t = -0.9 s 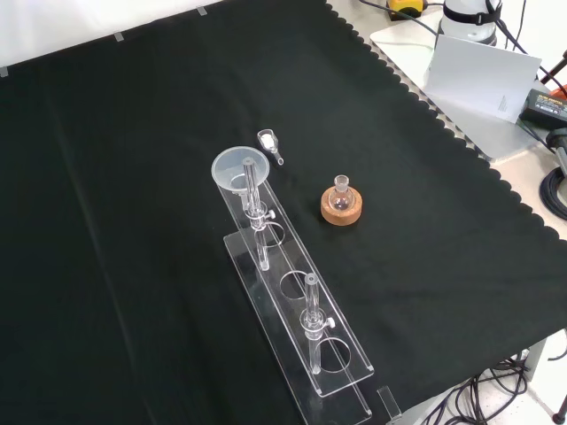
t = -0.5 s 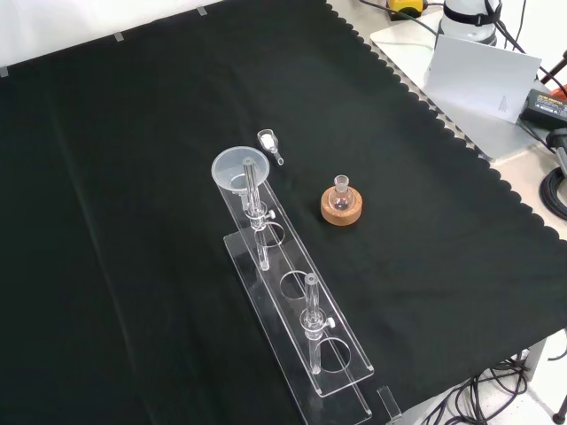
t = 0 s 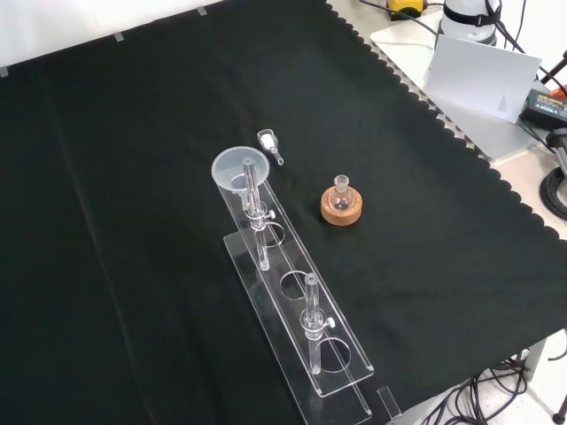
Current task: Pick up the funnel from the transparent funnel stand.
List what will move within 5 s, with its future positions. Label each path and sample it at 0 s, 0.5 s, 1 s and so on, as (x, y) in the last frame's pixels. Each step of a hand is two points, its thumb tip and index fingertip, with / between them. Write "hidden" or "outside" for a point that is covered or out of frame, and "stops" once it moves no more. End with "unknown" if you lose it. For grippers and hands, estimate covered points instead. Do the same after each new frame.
white robot hand: outside outside (311, 25)/(216, 7) (291, 66)/(194, 42) (290, 89)/(191, 63) (289, 111)/(188, 85) (290, 145)/(187, 127) (295, 170)/(194, 159) (301, 182)/(204, 177) (298, 190)/(203, 185) (286, 191)/(193, 182)

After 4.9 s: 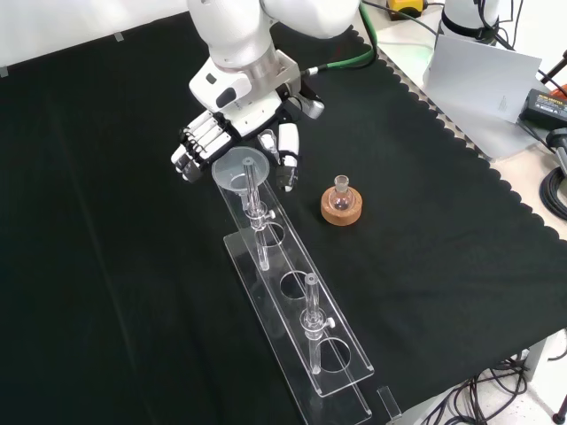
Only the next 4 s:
translucent plastic funnel: (241, 172) (241, 172) (241, 172) (241, 172) (240, 172) (239, 173) (239, 171) (242, 164) (245, 157)
white robot hand: (286, 190)/(192, 181) (288, 193)/(194, 185) (284, 192)/(191, 183) (278, 192)/(188, 184) (274, 192)/(189, 185) (271, 191)/(193, 186) (270, 189)/(198, 185) (273, 184)/(203, 178) (276, 179)/(206, 173)

